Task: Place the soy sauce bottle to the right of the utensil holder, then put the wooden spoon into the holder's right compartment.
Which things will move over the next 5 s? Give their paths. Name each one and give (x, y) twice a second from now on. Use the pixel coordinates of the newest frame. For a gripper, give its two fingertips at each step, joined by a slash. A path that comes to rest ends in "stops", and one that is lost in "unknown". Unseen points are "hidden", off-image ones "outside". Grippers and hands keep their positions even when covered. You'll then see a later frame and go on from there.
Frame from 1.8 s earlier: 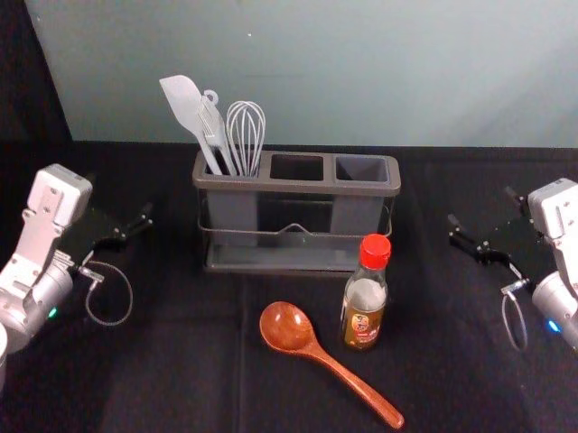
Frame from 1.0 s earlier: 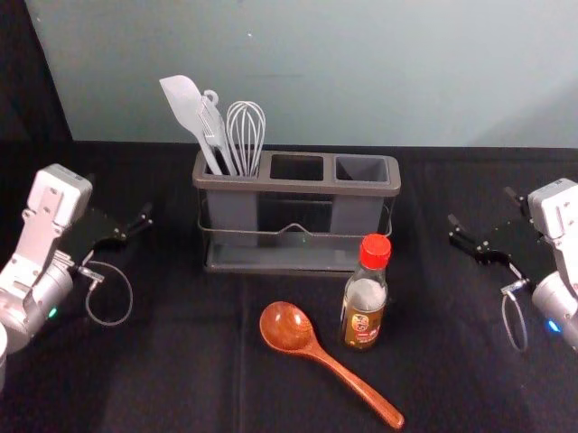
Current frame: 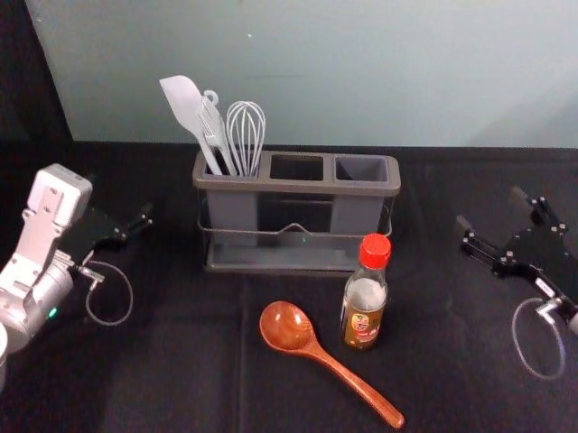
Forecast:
soy sauce bottle with red cap: (366, 293) (366, 293) (366, 293) (366, 293) (366, 293) (366, 293) (368, 290) (382, 284) (448, 264) (464, 240) (446, 222)
robot's right gripper: (458, 222)/(511, 194) (441, 271)/(477, 229) (403, 307)/(427, 252) (370, 297)/(394, 242) (354, 276)/(378, 226) (353, 274)/(376, 226) (358, 262)/(371, 236) (366, 254)/(376, 234) (444, 235)/(456, 216) (469, 209)/(483, 193) (445, 189)/(460, 175)

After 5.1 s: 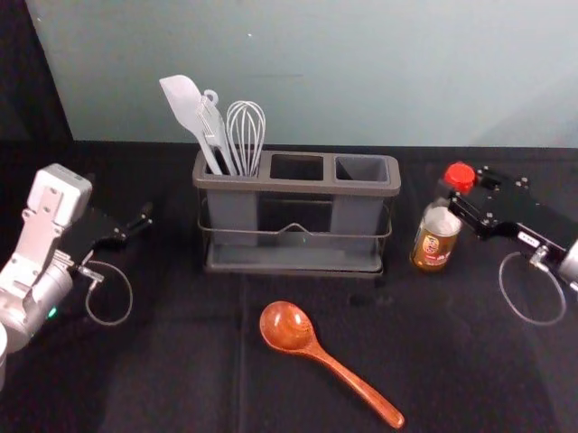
soy sauce bottle with red cap: (442, 218) (430, 211) (427, 214) stops
robot's right gripper: (441, 186)/(455, 172) (428, 178)/(442, 164) (416, 189)/(452, 157) (415, 190)/(451, 157) (427, 172)/(465, 138) (432, 166)/(471, 123) (353, 238)/(383, 184) (292, 318)/(318, 268) (277, 346)/(305, 297) (272, 356)/(298, 305) (268, 354)/(294, 303)

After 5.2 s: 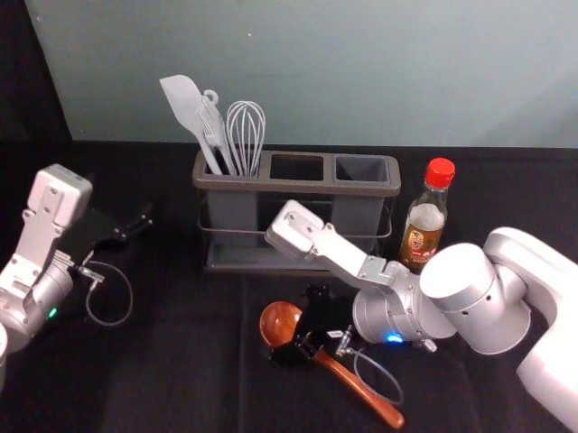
wooden spoon: (325, 359) (325, 359) (325, 359) (317, 339) (321, 261) (339, 145) (344, 79) (336, 74) (333, 94) (335, 123) (340, 145)
robot's right gripper: (266, 355)/(292, 304) (266, 355)/(292, 304) (268, 351)/(289, 308) (259, 331)/(282, 286) (263, 247)/(290, 197) (289, 125)/(323, 69) (298, 57)/(335, 2) (292, 47)/outside (287, 63)/(319, 18) (291, 94)/(322, 51) (303, 117)/(334, 73)

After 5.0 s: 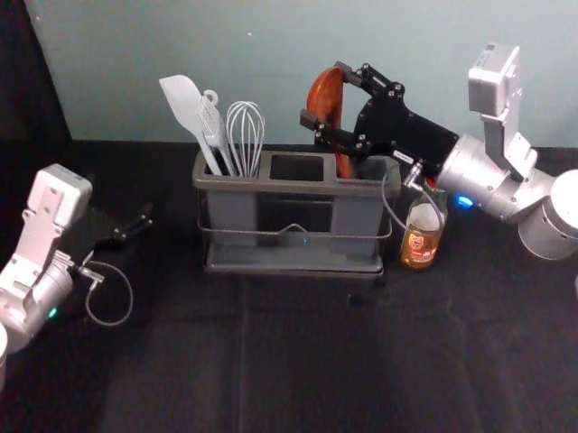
wooden spoon: (340, 145) (348, 160) (352, 171) (352, 177) (352, 177) (350, 174) (349, 172) stops
robot's right gripper: (303, 117)/(334, 73) (323, 135)/(355, 91) (333, 147)/(364, 105) (332, 155)/(363, 114) (332, 154)/(363, 114) (330, 159)/(366, 111) (331, 153)/(368, 104) (350, 132)/(395, 82) (419, 164)/(481, 125) (466, 209)/(534, 188) (442, 262)/(500, 247)

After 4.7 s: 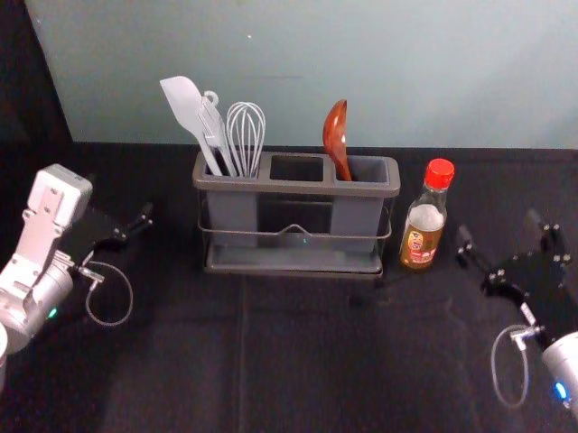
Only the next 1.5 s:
robot's right gripper: (462, 231)/(526, 214) (437, 266)/(494, 251) (431, 268)/(488, 250) (431, 268)/(488, 250)

